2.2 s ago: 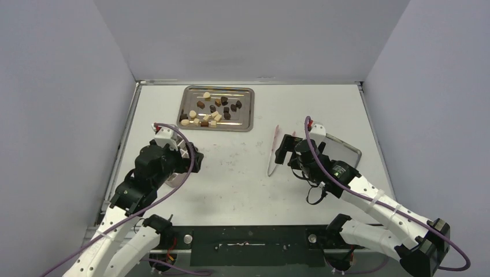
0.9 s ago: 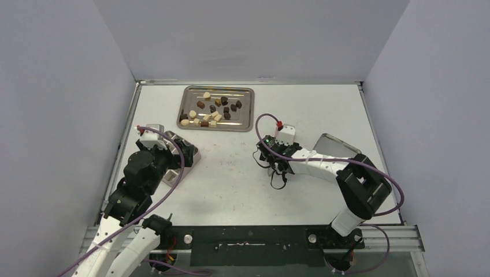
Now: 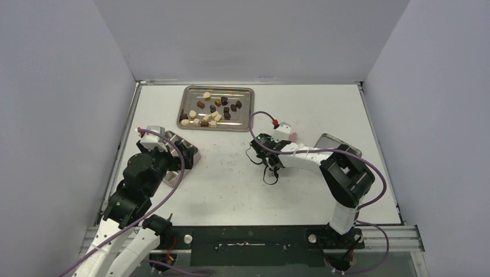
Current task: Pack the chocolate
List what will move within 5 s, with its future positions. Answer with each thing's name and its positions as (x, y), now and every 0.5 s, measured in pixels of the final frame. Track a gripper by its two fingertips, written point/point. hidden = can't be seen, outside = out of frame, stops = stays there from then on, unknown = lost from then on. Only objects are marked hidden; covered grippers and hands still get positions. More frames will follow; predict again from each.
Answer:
pink-tipped tongs: (279, 151) (276, 150) (274, 150) (273, 150) (274, 151) (271, 148) (257, 150) (249, 154) (245, 157) (244, 155) (242, 146)
left gripper: (192, 150)/(188, 167) (193, 150)/(189, 167) (193, 150)/(189, 167) (193, 150)/(190, 167) (195, 150)/(191, 167) (199, 149)/(195, 165) (210, 134)/(218, 146) (214, 129)/(226, 141) (214, 130)/(225, 144) (210, 130)/(221, 145) (202, 130)/(211, 145)
right gripper: (267, 157)/(279, 159) (268, 157)/(279, 159) (268, 158)/(277, 159) (267, 158)/(277, 160) (268, 159)/(278, 160) (266, 161)/(276, 160) (257, 163)/(267, 159) (249, 166)/(257, 160) (244, 168)/(251, 161) (242, 166)/(250, 158) (240, 155)/(248, 148)

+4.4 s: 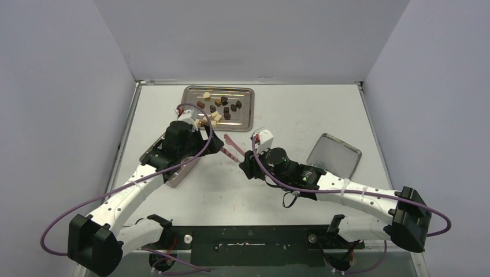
pink-tipped tongs: (244, 158) (242, 148) (241, 139) (238, 129) (236, 124) (235, 124) (232, 123) (229, 122) (227, 123) (231, 123) (234, 125)
left gripper: (212, 130)/(224, 145) (204, 130)/(213, 145) (196, 130)/(203, 145) (175, 139)/(186, 156) (164, 143)/(178, 161) (165, 143)/(179, 161) (161, 144)/(176, 162) (155, 145)/(170, 163) stops
right gripper: (243, 168)/(250, 161) (240, 157)/(249, 151) (238, 146)/(247, 141) (236, 138)/(245, 133) (234, 133)/(243, 129) (233, 132)/(242, 127) (232, 132)/(240, 127) (229, 132)/(238, 127) (228, 133)/(236, 128) (231, 133)/(240, 128) (233, 132)/(241, 128)

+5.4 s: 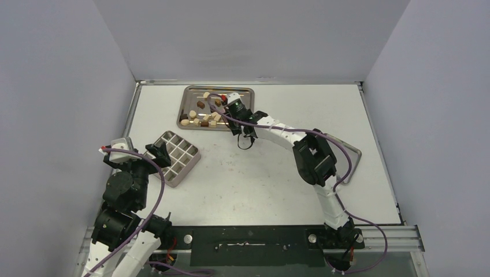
pink-tipped tongs: (234, 125) (233, 127) (232, 127) (228, 126) (210, 127) (193, 133) (186, 141) (186, 142) (197, 134) (222, 124) (240, 117)
dark chocolate piece: hidden hidden hidden hidden (191, 112) (177, 119) (170, 129) (168, 134) stops
right gripper: (232, 132)/(240, 128) (231, 134)/(240, 129) (231, 134)/(240, 130) (228, 134)/(236, 129) (211, 136)/(219, 130) (195, 142)/(203, 135) (189, 149)/(196, 142) (188, 149)/(196, 142) (199, 143)/(207, 136) (222, 133)/(231, 127) (238, 126)/(247, 122)

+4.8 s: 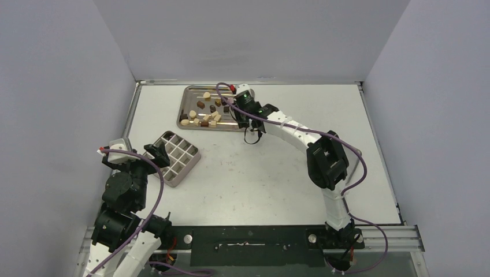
pink-tipped tongs: (240, 116) (239, 117) (239, 118) (239, 118) (239, 119) (236, 121) (233, 122) (232, 124) (229, 128) stops
right gripper: (238, 125)/(247, 122) (238, 126)/(247, 122) (237, 126)/(247, 122) (237, 126)/(247, 122) (238, 127)/(247, 124) (234, 129)/(244, 125) (231, 130)/(240, 125) (230, 132)/(239, 127) (228, 135)/(237, 129) stops

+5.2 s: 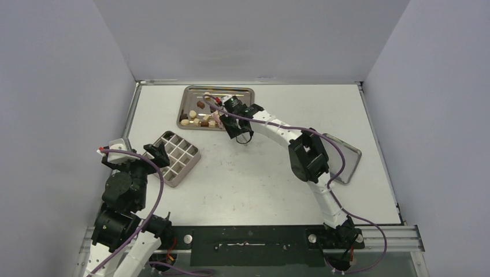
pink-tipped tongs: (227, 129) (227, 129) (228, 129) (230, 129) (223, 125) (200, 134) (179, 145) (177, 151) (176, 150) (185, 146) (200, 134)
white chocolate piece: (214, 117) (214, 117) (215, 117) (216, 116) (208, 109) (184, 119) (161, 131) (159, 138) (160, 143) hidden hidden
right gripper: (228, 135)/(236, 129) (227, 135)/(235, 129) (228, 135)/(235, 130) (230, 136)/(237, 131) (223, 133)/(231, 127) (202, 143)/(209, 137) (183, 154)/(190, 147) (180, 159)/(187, 152) (179, 159)/(187, 151) (187, 154)/(195, 147) (202, 143)/(210, 136)

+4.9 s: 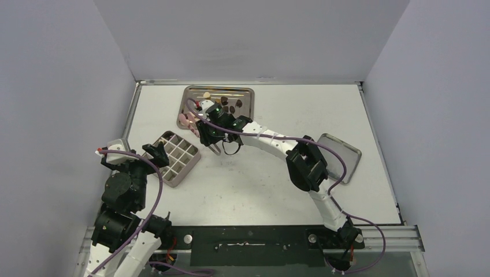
pink-tipped tongs: (200, 134) (199, 135) (204, 133) (207, 137) (207, 139) (195, 138) (177, 147) (176, 147) (181, 141) (212, 120) (217, 122)
left gripper: (149, 145)/(167, 163) (155, 138)/(172, 157) (172, 118)/(189, 138) (176, 110)/(193, 132) (175, 111)/(191, 133) (145, 101)/(166, 124) (129, 104)/(155, 126) (129, 107)/(154, 128) (132, 111)/(156, 133) (142, 122)/(163, 142) (145, 126)/(165, 145)
right gripper: (202, 142)/(210, 135) (202, 143)/(210, 136) (208, 144)/(215, 137) (210, 146)/(217, 138) (210, 147)/(216, 138) (197, 145)/(203, 137) (179, 152)/(184, 145) (177, 152)/(181, 144) (183, 147)/(188, 139) (213, 128)/(220, 120) (218, 129)/(225, 122)

